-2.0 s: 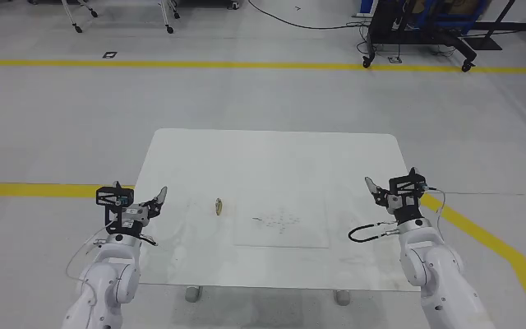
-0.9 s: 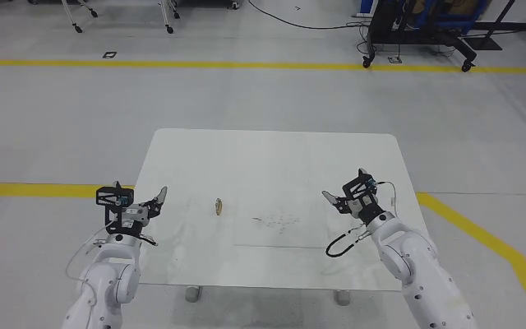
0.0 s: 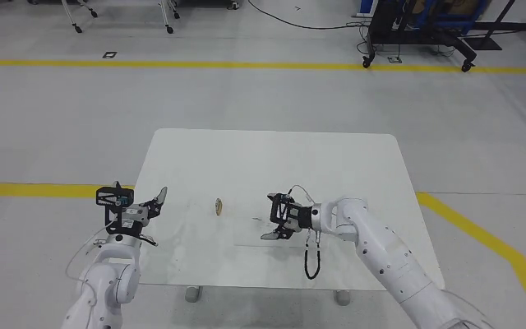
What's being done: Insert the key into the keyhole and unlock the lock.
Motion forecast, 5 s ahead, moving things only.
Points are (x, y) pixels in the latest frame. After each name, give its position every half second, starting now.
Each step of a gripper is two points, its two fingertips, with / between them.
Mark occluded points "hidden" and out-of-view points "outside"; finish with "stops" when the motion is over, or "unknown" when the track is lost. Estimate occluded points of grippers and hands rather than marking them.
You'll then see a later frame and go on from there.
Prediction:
small silver key: (257, 219) (257, 219) hidden hidden hidden (263, 197) (259, 193) (260, 184) (265, 177) (258, 178) (255, 178)
robot's left gripper: (118, 184)/(171, 189) (118, 184)/(171, 189) (118, 184)/(171, 189) (118, 184)/(171, 189) (118, 184)/(171, 189) (118, 184)/(171, 189) (143, 185)/(183, 194) (223, 180)/(208, 191) (246, 179)/(242, 189) (255, 180)/(255, 187) (256, 181)/(256, 181)
robot's right gripper: (262, 241)/(270, 196) (254, 250)/(257, 206) (252, 232)/(254, 209) (253, 216)/(253, 216) (250, 212)/(250, 212) (260, 196)/(260, 196) (264, 195)/(264, 194) (265, 173)/(265, 173) (270, 168)/(270, 168) (259, 174)/(258, 174) (257, 175)/(257, 175)

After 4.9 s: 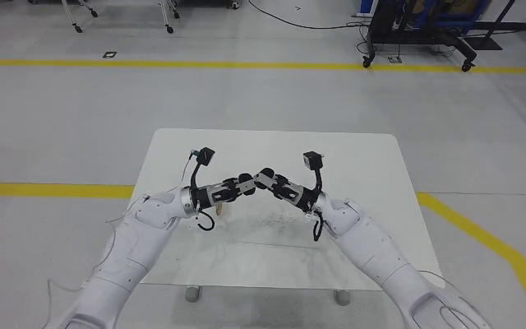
small silver key: (256, 178) (254, 178) (253, 177) (246, 182) (257, 202) (262, 206) (264, 204) (273, 193) (286, 181) stops
robot's left gripper: (256, 182)/(256, 182) (253, 177)/(253, 178) (248, 174)/(248, 175) (245, 179)/(245, 179) (259, 200)/(259, 200) (262, 204)/(262, 204) (262, 203)/(263, 203) (241, 184)/(244, 195) (227, 180)/(240, 191) (201, 195)/(236, 211) (213, 202)/(227, 209)
robot's right gripper: (257, 175)/(257, 175) (257, 176)/(257, 176) (257, 180)/(257, 176) (261, 191)/(265, 176) (270, 209)/(270, 202) (264, 205)/(264, 204) (263, 208)/(263, 208) (281, 190)/(281, 189) (290, 182)/(290, 182) stops

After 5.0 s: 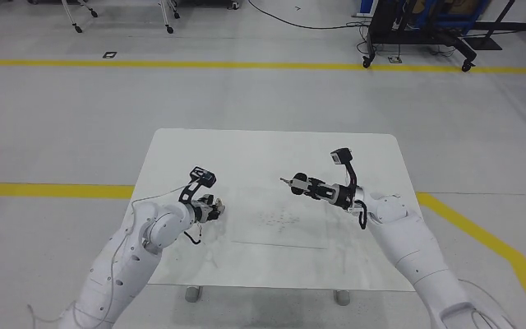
small silver key: (286, 181) (286, 181) (286, 181) (286, 181) (281, 183) (273, 186) (265, 190) (261, 191) (258, 190) (259, 190) (266, 185)
brass padlock: (219, 206) (220, 205) (222, 203) (225, 189) (231, 186) (239, 189) (246, 193) (248, 196) (248, 200) (243, 197) (240, 181)
robot's left gripper: (213, 202)/(227, 209) (221, 201)/(225, 203) (220, 199)/(221, 199) (225, 179)/(225, 179) (224, 180)/(225, 180) (239, 182)/(239, 182) (245, 186)/(245, 186) (244, 187)/(244, 187) (253, 193)/(253, 193) (248, 186)/(248, 185) (246, 173)/(246, 173)
robot's right gripper: (290, 182)/(290, 182) (290, 182)/(290, 182) (290, 182)/(290, 182) (290, 182)/(290, 182) (290, 182)/(290, 182) (287, 184)/(287, 184) (277, 187)/(277, 187) (267, 182)/(267, 182) (262, 184)/(262, 184) (261, 189)/(261, 189) (268, 186)/(268, 186)

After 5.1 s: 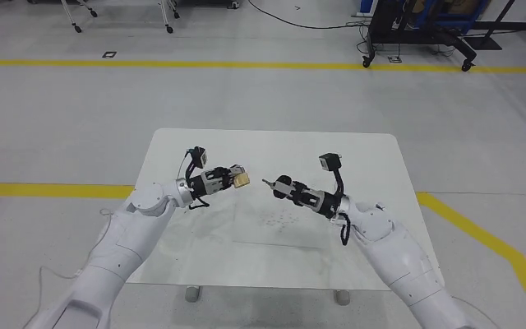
small silver key: (268, 183) (270, 185) (271, 187) (273, 194) (274, 204) (271, 202) (270, 200) stops
brass padlock: (240, 178) (245, 180) (250, 183) (257, 186) (263, 190) stops
robot's left gripper: (245, 169)/(245, 169) (249, 175)/(249, 175) (255, 176)/(255, 176) (262, 180)/(262, 180) (270, 187)/(270, 186) (271, 187)/(271, 187) (272, 189)/(272, 188) stops
robot's right gripper: (273, 184)/(273, 184) (260, 190)/(260, 190) (274, 189)/(274, 189) (273, 197)/(273, 196) (276, 208)/(276, 207) (275, 204)/(275, 204) (275, 200)/(275, 200) (276, 201)/(276, 201) (274, 200)/(274, 200) (272, 202)/(272, 201) (270, 200)/(270, 199)

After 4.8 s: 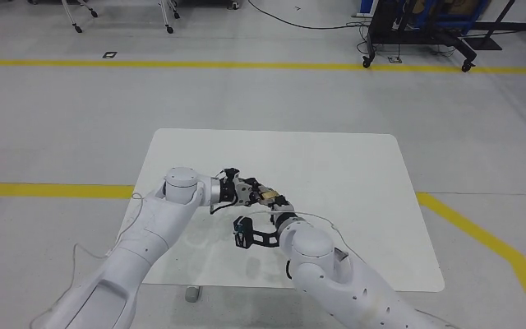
small silver key: (270, 199) (268, 196) (265, 192) (262, 191) (263, 196) (262, 199) (261, 184) (261, 182) (262, 183) (264, 181) (267, 186)
brass padlock: (268, 193) (264, 190) (260, 185) (259, 181) (260, 186) (260, 188) (256, 175) (257, 173) (257, 174) (257, 173) (259, 178)
robot's left gripper: (274, 191)/(274, 191) (273, 191)/(273, 190) (265, 181)/(265, 180) (263, 172)/(263, 171) (266, 177)/(266, 177) (266, 180)/(266, 180) (259, 164)/(259, 163) (261, 165)/(261, 165) (261, 167)/(261, 166) (259, 164)/(259, 164) (257, 163)/(256, 162)
robot's right gripper: (272, 200)/(272, 200) (268, 215)/(272, 183) (264, 226)/(275, 176) (260, 229)/(264, 206) (257, 214)/(258, 213) (257, 209)/(257, 208) (258, 209)/(266, 185) (257, 197)/(264, 179) (260, 186)/(260, 186) (265, 181)/(265, 181) (265, 183)/(266, 182)

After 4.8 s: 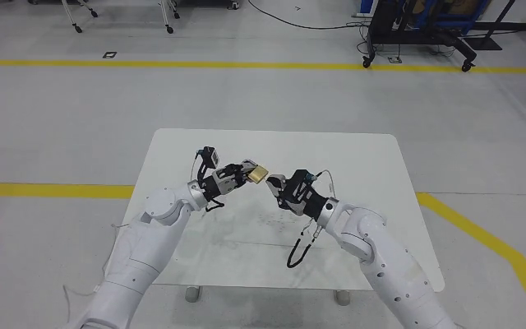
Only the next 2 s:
small silver key: (265, 179) (272, 195) (279, 211) (278, 217) (276, 219)
brass padlock: (256, 172) (264, 188) (271, 205) (271, 211) (269, 212)
robot's left gripper: (257, 162)/(257, 162) (256, 163)/(256, 162) (270, 194)/(270, 194) (263, 209)/(277, 201) (242, 170)/(264, 158)
robot's right gripper: (266, 182)/(266, 181) (268, 196)/(287, 168) (315, 201)/(351, 158) (304, 218)/(336, 167) (319, 193)/(358, 148)

